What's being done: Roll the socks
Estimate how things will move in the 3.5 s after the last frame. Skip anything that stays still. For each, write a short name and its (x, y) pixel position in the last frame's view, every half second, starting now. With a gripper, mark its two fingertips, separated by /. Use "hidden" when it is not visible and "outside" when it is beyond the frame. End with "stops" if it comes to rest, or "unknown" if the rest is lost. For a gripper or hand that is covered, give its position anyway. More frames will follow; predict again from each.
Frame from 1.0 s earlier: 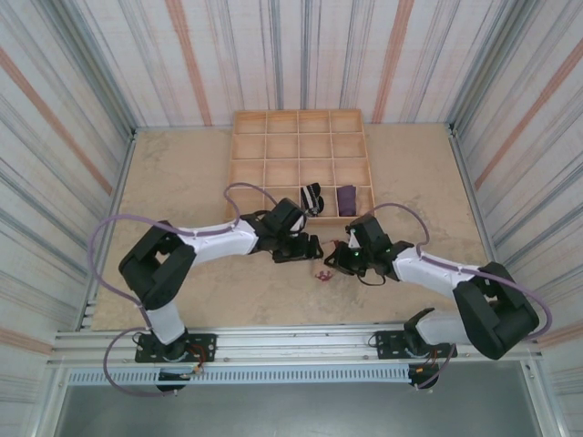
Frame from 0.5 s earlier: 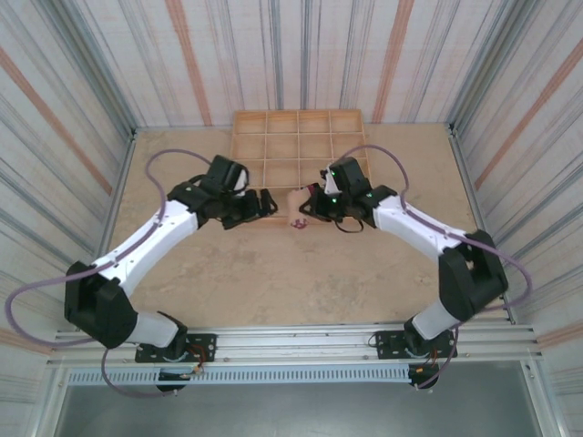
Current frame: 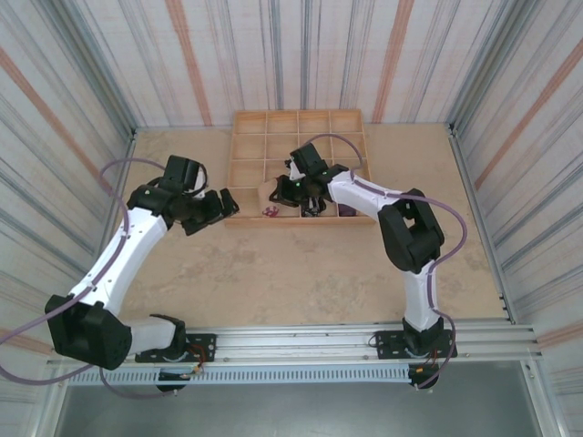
robot's left gripper: (209, 223)/(237, 209) (208, 236)/(237, 222) (208, 239)/(237, 225) (198, 224)/(229, 218) (180, 212)/(211, 213) (184, 208)/(214, 211) (179, 206)/(209, 207) (178, 206)/(208, 207)
robot's right gripper: (272, 199)/(275, 200) (277, 206)/(281, 208) (273, 207)/(285, 211) (270, 189)/(298, 193) (346, 180)/(378, 182) (383, 207)/(414, 210) (389, 207)/(419, 210) (389, 199)/(418, 202)

